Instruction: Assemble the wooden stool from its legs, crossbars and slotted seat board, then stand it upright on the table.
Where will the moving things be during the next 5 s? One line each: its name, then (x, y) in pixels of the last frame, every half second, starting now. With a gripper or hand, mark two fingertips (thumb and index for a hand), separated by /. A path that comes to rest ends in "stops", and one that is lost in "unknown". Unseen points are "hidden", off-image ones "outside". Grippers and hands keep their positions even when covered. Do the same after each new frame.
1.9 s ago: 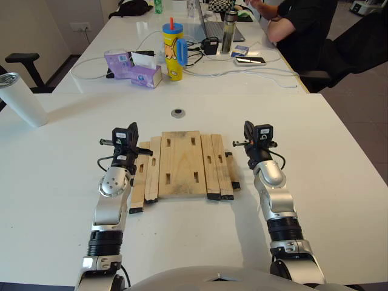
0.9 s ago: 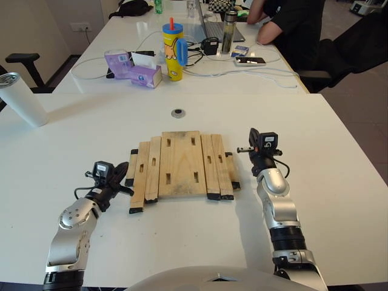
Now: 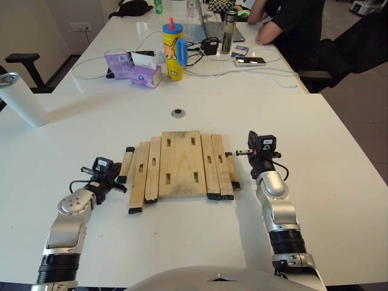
short wooden crossbar: (126, 165) (126, 165) (125, 165) (146, 147) (166, 130) (185, 132) (189, 135) (196, 132) (216, 137) (229, 142) (226, 145)
smartphone: (250, 61) (250, 61) (250, 61) (250, 61) (250, 61) (250, 61) (267, 5) (240, 11) stops
left gripper: (119, 162)/(122, 164) (120, 158)/(128, 159) (117, 167)/(131, 170) (136, 152)/(148, 157) (155, 138)/(165, 144) (172, 139)/(182, 145) (176, 141)/(187, 148) (175, 144)/(187, 155) (144, 144)/(150, 148) (126, 141)/(129, 141) (126, 138)/(129, 139)
right gripper: (250, 131)/(252, 131) (249, 131)/(251, 131) (249, 131)/(251, 131) (227, 127)/(229, 129) (205, 122)/(207, 126) (196, 115)/(200, 121) (196, 119)/(201, 120) (202, 115)/(207, 116) (223, 123)/(228, 125) (236, 131)/(242, 132) (236, 134)/(242, 135)
hand on the left: outside outside outside outside (293, 2)/(298, 5) (249, 25)/(244, 27) (263, 5)/(259, 2) (244, 11)/(238, 12) stops
hand on the right: outside outside outside outside (270, 22)/(267, 28) (252, 50)/(251, 60) (270, 3)/(266, 3) (242, 13)/(237, 15) (243, 15)/(237, 16) stops

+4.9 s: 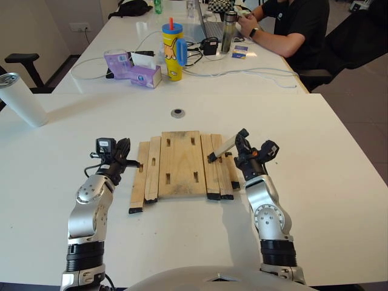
slotted wooden leg: (210, 167) (212, 165) (221, 164) (229, 163) stops
slotted wooden leg: (222, 167) (223, 166) (234, 164) (242, 162) (242, 162) (242, 162) stops
short wooden crossbar: (232, 171) (234, 170) (245, 168) (254, 167) hidden (254, 166) hidden (254, 166) (254, 166) (255, 164) (258, 163)
left gripper: (126, 138)/(129, 139) (127, 138)/(130, 138) (126, 138)/(129, 139) (126, 138)/(129, 139) (126, 139)/(129, 140) (127, 140)/(130, 140) (129, 140)/(132, 141) (130, 145)/(134, 145) (129, 150)/(133, 150) stops
right gripper: (237, 135)/(243, 136) (230, 130)/(237, 132) (229, 135)/(236, 136) (229, 136)/(237, 136) (228, 113)/(240, 110) (224, 82)/(237, 79) (222, 98)/(233, 95) (241, 104)/(259, 102) (238, 149)/(256, 144) (228, 170)/(246, 162) (227, 175)/(245, 167)

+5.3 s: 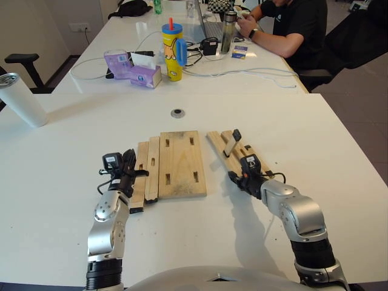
slotted wooden seat board: (182, 164) (182, 164) (182, 164) (182, 164) (182, 164) (182, 164) (182, 164) (184, 155) (185, 146) stops
short wooden crossbar: (232, 143) (219, 120) (202, 109) (194, 118) (190, 126) (186, 126) (162, 119) (157, 121) (152, 123) (155, 124) (163, 129)
slotted wooden leg: (231, 159) (219, 138) (193, 119) (181, 128) (176, 137) (175, 138) (153, 135) (145, 135) (137, 135) (135, 131) (139, 131)
left gripper: (130, 149)/(133, 149) (138, 149)/(142, 150) (157, 145)/(160, 146) (162, 127)/(164, 132) (161, 119)/(161, 131) (162, 120)/(161, 130) (138, 119)/(138, 128) (132, 120)/(133, 129) (126, 121)/(127, 131) (127, 117)/(130, 127) (133, 118)/(136, 125)
right gripper: (229, 172)/(244, 166) (218, 150)/(234, 144) (203, 140)/(217, 129) (194, 150)/(206, 136) (191, 159)/(202, 144) (192, 160)/(201, 144) (191, 162)/(201, 143) (188, 167)/(197, 149) (185, 172)/(192, 156) (184, 173)/(193, 158) (188, 172)/(198, 157)

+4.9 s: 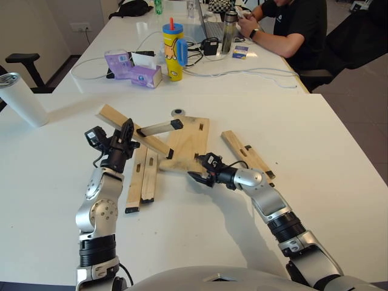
short wooden crossbar: (159, 128) (178, 133) (181, 137) (182, 140) stops
slotted wooden leg: (136, 132) (150, 127) (152, 129) stops
slotted wooden leg: (137, 176) (137, 176) (137, 176) (137, 176) (137, 176) (137, 176) (137, 172) (132, 159) (132, 157) (132, 157) (124, 108)
smartphone: (240, 12) (241, 12) (241, 13) (241, 17) (242, 27) (244, 27) (244, 27) (244, 27) hidden hidden hidden
left gripper: (130, 118)/(132, 128) (142, 117)/(152, 115) (133, 91)/(147, 91) (115, 68)/(131, 69) (104, 101)/(113, 100) (138, 165)/(142, 166) (136, 167)/(143, 169) (128, 149)/(139, 152) (123, 154)/(136, 159) (123, 158)/(136, 165) (114, 119)/(127, 124)
right gripper: (187, 172)/(198, 157) (189, 172)/(198, 157) (187, 172)/(197, 157) (186, 171)/(196, 156) (187, 167)/(198, 153) (188, 166)/(199, 152) (191, 164)/(202, 150) (197, 159)/(210, 147) (205, 159)/(217, 148) (207, 158)/(219, 147) (225, 116)/(242, 110)
hand on the left: (244, 12)/(239, 14) (245, 12)/(240, 14) (244, 13)/(239, 15) (242, 13)/(238, 13) (226, 11)/(223, 8) (226, 10)/(222, 8) (248, 6)/(246, 3) (249, 4)/(246, 1) outside outside outside
hand on the right: (244, 16)/(238, 19) (245, 16)/(239, 18) (244, 17)/(238, 19) (243, 18)/(238, 21) (246, 18)/(242, 23) (250, 13)/(245, 17) (249, 9)/(244, 12) (245, 10)/(240, 12) (243, 13)/(238, 14) stops

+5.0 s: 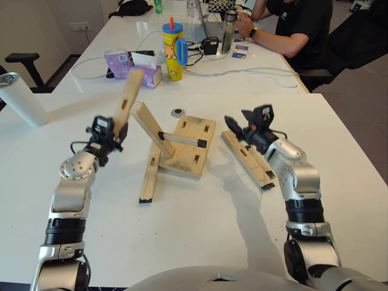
slotted wooden seat board: (189, 146) (189, 146) (189, 146) (189, 146) (189, 146) (190, 145) (210, 141) (210, 141) (210, 141) (209, 141) (202, 141)
short wooden crossbar: (182, 140) (182, 140) (182, 140) (182, 140) (182, 140) (187, 139) (224, 134) (224, 134) (224, 134) (226, 132) (216, 132)
slotted wooden leg: (154, 130) (154, 130) (154, 130) (154, 130) (154, 130) (159, 129) (198, 135) (198, 135) (198, 135) (200, 135) (190, 136)
slotted wooden leg: (124, 108) (136, 27) (183, 47) (213, 39) (244, 31) (256, 53) (269, 92) (261, 109) (261, 119) (258, 118) (247, 117)
left gripper: (114, 119)/(127, 124) (118, 47)/(142, 59) (157, 64)/(178, 82) (125, 62)/(147, 73) (93, 60)/(116, 64) (149, 143)/(163, 149) (178, 135)/(192, 149) (153, 130)/(169, 139) (150, 124)/(167, 132) (151, 121)/(169, 129) (161, 113)/(178, 121)
right gripper: (225, 116)/(242, 110) (197, 0)/(205, 0) (195, 0)/(209, 0) (232, 0)/(246, 0) (270, 0)/(282, 0) (273, 25)/(286, 30) (275, 69)/(287, 73) (267, 85)/(279, 90) (267, 96)/(279, 102) (259, 96)/(272, 101) (247, 96)/(259, 101)
hand on the left: outside (246, 3)/(242, 1) (244, 6)/(239, 4) (242, 10)/(237, 6) (240, 13)/(235, 9) (246, 22)/(239, 20) (242, 21)/(236, 20) (241, 21)/(236, 21) (241, 21)/(236, 21) (241, 21)/(235, 21) (236, 22)/(232, 22)
hand on the right: (242, 13)/(237, 14) outside outside outside outside (238, 27)/(230, 28) (244, 16)/(237, 18) (246, 18)/(238, 24) (246, 19)/(237, 25) (245, 19)/(236, 25) (241, 21)/(232, 27)

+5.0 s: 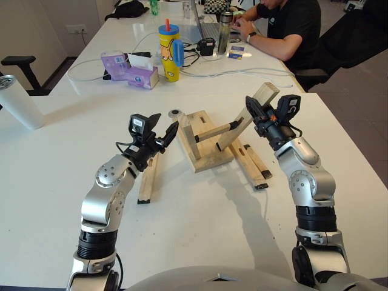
slotted wooden seat board: (202, 141) (195, 143) (195, 143) (195, 143) (193, 143) (192, 143) (190, 145) stops
short wooden crossbar: (216, 132) (212, 133) (212, 133) (211, 133) (206, 132) stops
slotted wooden leg: (190, 136) (186, 139) (186, 139) (185, 139) (181, 140) (180, 140) (181, 140) (183, 143) (185, 143) stops
slotted wooden leg: (247, 117) (239, 119) (239, 118) (238, 118) (234, 115) (232, 114) (231, 119) (228, 119) stops
left gripper: (161, 113)/(178, 121) (161, 100)/(179, 104) (178, 108)/(193, 121) (181, 116)/(195, 128) (174, 118)/(189, 129) (172, 118)/(186, 130) (175, 116)/(189, 128) (181, 121)/(194, 134) (183, 120)/(196, 133) (185, 118)/(198, 131) (186, 118)/(199, 130)
right gripper: (247, 96)/(259, 101) (238, 99)/(250, 103) (237, 98)/(249, 102) (236, 97)/(248, 102) (229, 95)/(241, 98) (226, 96)/(238, 99) (226, 101)/(238, 104) (222, 104)/(234, 104) (220, 109)/(234, 107) (219, 115)/(234, 110) (218, 119)/(234, 112)
hand on the right: (241, 21)/(232, 27) (241, 21)/(233, 26) (242, 21)/(235, 25) (241, 21)/(234, 25) (239, 21)/(232, 24) (239, 21)/(232, 24) (238, 21)/(231, 23) (239, 22)/(232, 24) (240, 24)/(233, 27) (241, 27)/(235, 29) (241, 28)/(235, 31)

